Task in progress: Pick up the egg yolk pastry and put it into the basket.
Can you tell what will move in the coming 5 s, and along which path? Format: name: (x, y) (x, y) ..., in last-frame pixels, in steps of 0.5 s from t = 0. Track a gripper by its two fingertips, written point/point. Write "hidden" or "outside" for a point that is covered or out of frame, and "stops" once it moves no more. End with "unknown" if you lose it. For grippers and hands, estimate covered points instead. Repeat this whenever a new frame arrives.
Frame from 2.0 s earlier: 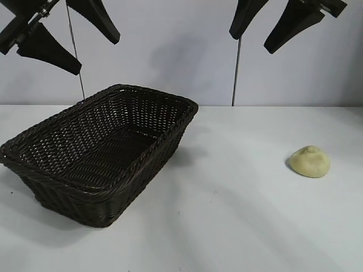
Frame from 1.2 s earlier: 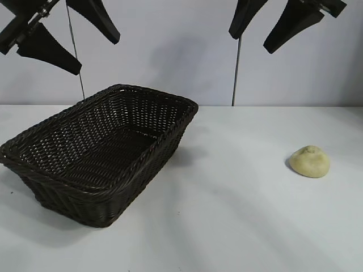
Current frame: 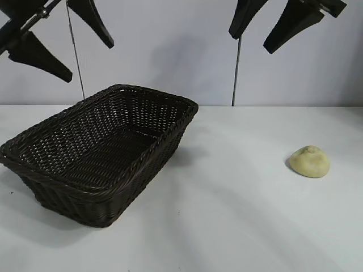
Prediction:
robot's left gripper: (74, 78)/(101, 58) (6, 104)/(42, 90) (4, 98)/(43, 84) (13, 112)/(55, 98) (15, 149)/(53, 130) (22, 166)/(57, 145) (22, 174)/(57, 152) (10, 170)/(45, 149) (8, 197)/(44, 174) (25, 194)/(57, 171) (38, 211)/(60, 194)

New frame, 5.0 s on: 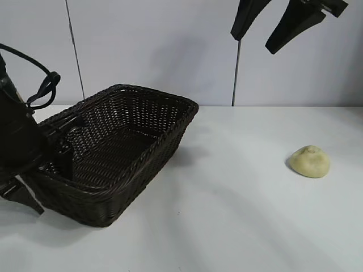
dark wicker basket: (99, 154) (108, 152) (114, 146) (126, 131) (147, 134) (147, 139) (151, 150) (153, 159) stops
robot's left gripper: (36, 212)/(62, 193) (47, 203)/(53, 198) (42, 190)/(49, 185) (42, 162)/(48, 158) (63, 145)/(69, 142) (69, 144)/(74, 142) (77, 155)/(82, 153) (79, 163)/(84, 162) (67, 155)/(90, 150) (50, 111)/(75, 106) (65, 72)/(90, 58)

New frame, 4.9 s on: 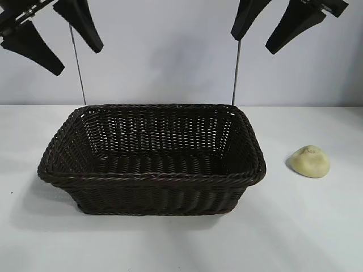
pale yellow egg yolk pastry: (310, 162) (310, 162) (310, 162) (310, 162) (310, 162) (310, 162) (310, 162) (310, 162) (310, 162) (311, 163) (315, 155)
robot's left gripper: (61, 75)/(86, 62) (83, 62)/(107, 44) (86, 84)/(109, 64) stops
robot's right gripper: (243, 40)/(267, 50) (243, 40)/(267, 50) (243, 40)/(267, 50) (243, 40)/(267, 50) (249, 42)/(273, 51) (325, 42)/(349, 50) (341, 57)/outside (331, 122)/(357, 129) (314, 147)/(338, 155) (304, 166)/(326, 175) (316, 169)/(320, 170)

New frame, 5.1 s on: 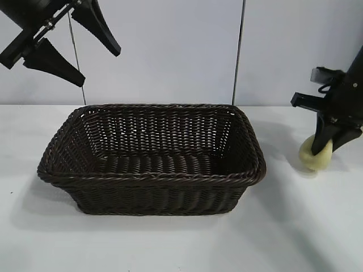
pale yellow egg yolk pastry: (316, 153) (329, 95) (301, 85) (235, 88) (183, 112) (172, 156) (170, 169) stops
robot's right gripper: (317, 162)/(322, 163) (334, 101)/(338, 103) (308, 83)/(312, 86) (236, 86)/(240, 88) (174, 111)/(178, 113) (165, 154)/(172, 156) (148, 127)/(168, 135) (166, 94)/(187, 101) (218, 64)/(237, 72) (249, 32)/(268, 42) (252, 54)/(271, 63)

